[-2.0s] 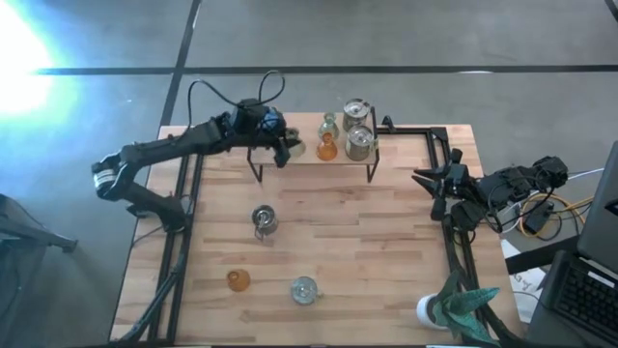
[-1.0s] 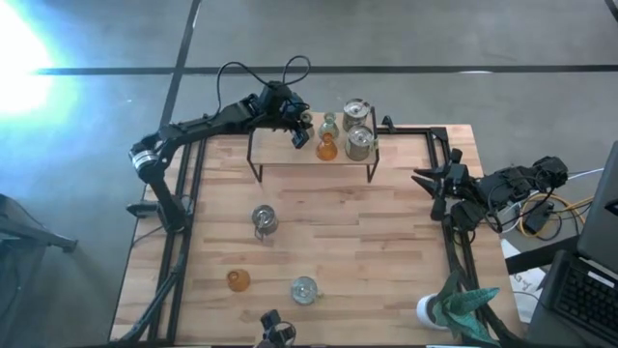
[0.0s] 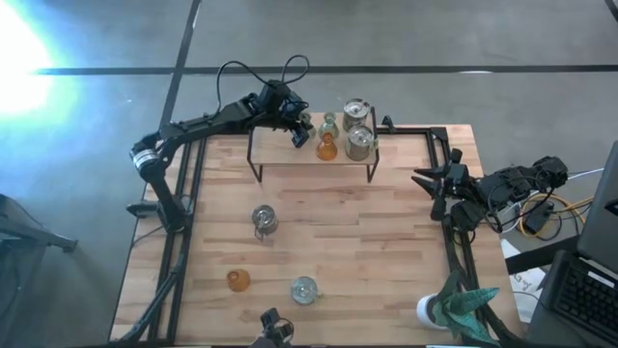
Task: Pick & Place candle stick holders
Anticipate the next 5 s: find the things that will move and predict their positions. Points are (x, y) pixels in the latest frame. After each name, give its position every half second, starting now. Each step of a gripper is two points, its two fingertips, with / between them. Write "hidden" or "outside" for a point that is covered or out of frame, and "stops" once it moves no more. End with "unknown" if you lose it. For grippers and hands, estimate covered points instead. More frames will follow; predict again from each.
amber glass candle holder: (238, 280) (238, 280) (238, 280) (238, 280) (238, 280) (238, 280) (238, 280) (238, 280) (242, 280) (247, 274) (251, 267)
robot's left gripper: (306, 115)/(311, 123) (301, 111)/(310, 124) (285, 116)/(292, 131) (273, 174)/(266, 194) (248, 231)/(239, 250) (241, 250)/(241, 266) (235, 257)/(237, 272) (228, 269)/(229, 285) (235, 277)/(237, 292) (247, 267)/(248, 283) (255, 253)/(257, 270)

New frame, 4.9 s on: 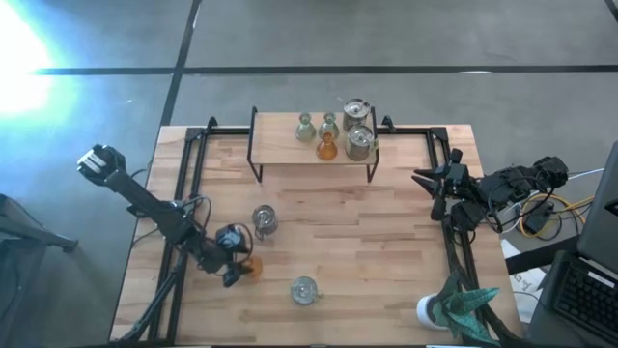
amber glass candle holder: (251, 267) (252, 266) (254, 268) (267, 252) (286, 201) (300, 163) (304, 148) stops
robot's left gripper: (254, 255)/(256, 272) (255, 257)/(257, 273) (257, 261)/(258, 269) (269, 247)/(270, 256) (288, 179)/(292, 187) (304, 146)/(309, 154) (307, 137)/(312, 145) (303, 130)/(309, 137) (305, 132)/(310, 139) stops

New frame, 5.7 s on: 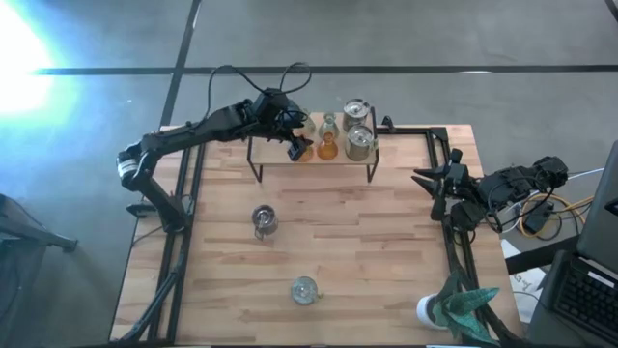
smoky glass holder with handle: (265, 220) (265, 220) (265, 220) (265, 220) (265, 219) (268, 216) (275, 220) (282, 224) (287, 226) (292, 227) (293, 224)
robot's left gripper: (301, 122)/(310, 137) (263, 140)/(274, 156) (244, 179)/(258, 193) (238, 211)/(252, 222) (254, 219)/(260, 231) (257, 209)/(263, 229) (265, 210)/(270, 231) (278, 217)/(280, 240) (289, 218)/(291, 241) (300, 216)/(300, 239) (305, 215)/(306, 236)

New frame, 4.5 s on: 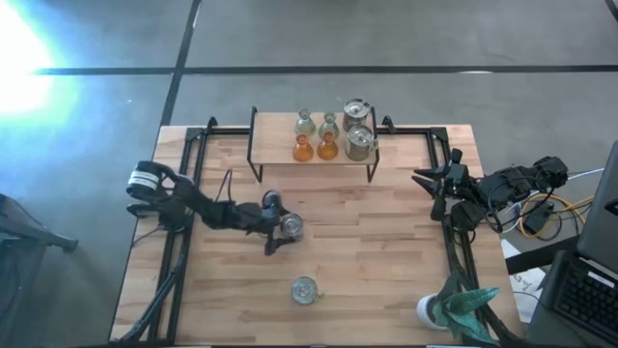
smoky glass holder with handle: (292, 227) (293, 224) (295, 219) (292, 185) (285, 151) (278, 132) (273, 118) stops
robot's left gripper: (300, 216)/(300, 239) (305, 215)/(306, 236) (304, 209)/(305, 230) (294, 172)/(302, 193) (280, 136)/(291, 156) (275, 121)/(287, 137) (267, 103)/(281, 116) (271, 101)/(285, 114) (272, 104)/(284, 116) stops

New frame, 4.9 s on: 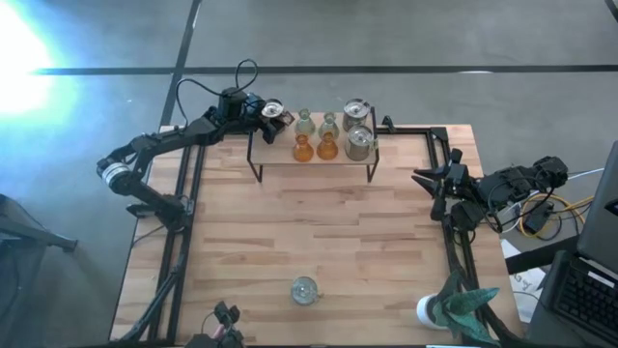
robot's left gripper: (272, 107)/(284, 119) (271, 107)/(284, 120) (273, 109)/(285, 121) (273, 109)/(285, 122) (272, 109)/(283, 124) (269, 111)/(280, 126) (266, 112)/(277, 129) (265, 108)/(276, 126) (264, 106)/(276, 124) (265, 99)/(277, 117) (265, 90)/(277, 109)

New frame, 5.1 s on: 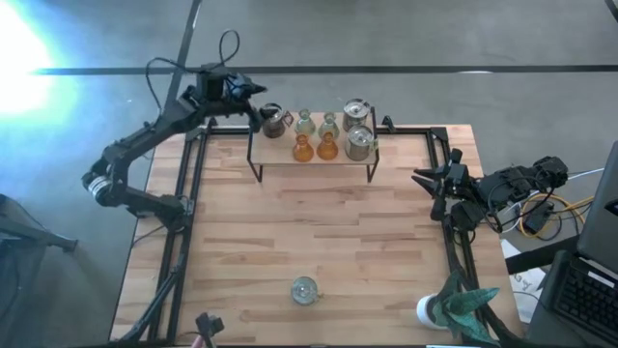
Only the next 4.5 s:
clear glass holder with handle: (305, 290) (305, 290) (305, 290) (305, 290) (305, 290) (308, 290) (316, 291) (322, 295) (327, 300) (332, 304)
robot's left gripper: (263, 87)/(275, 107) (270, 129)/(267, 155) (289, 194)/(288, 226) (283, 231)/(279, 258) (289, 252)/(283, 277) (305, 272)/(296, 298) (319, 280)/(311, 307) (329, 285)/(321, 312) (336, 292)/(326, 319) (340, 293)/(329, 320)

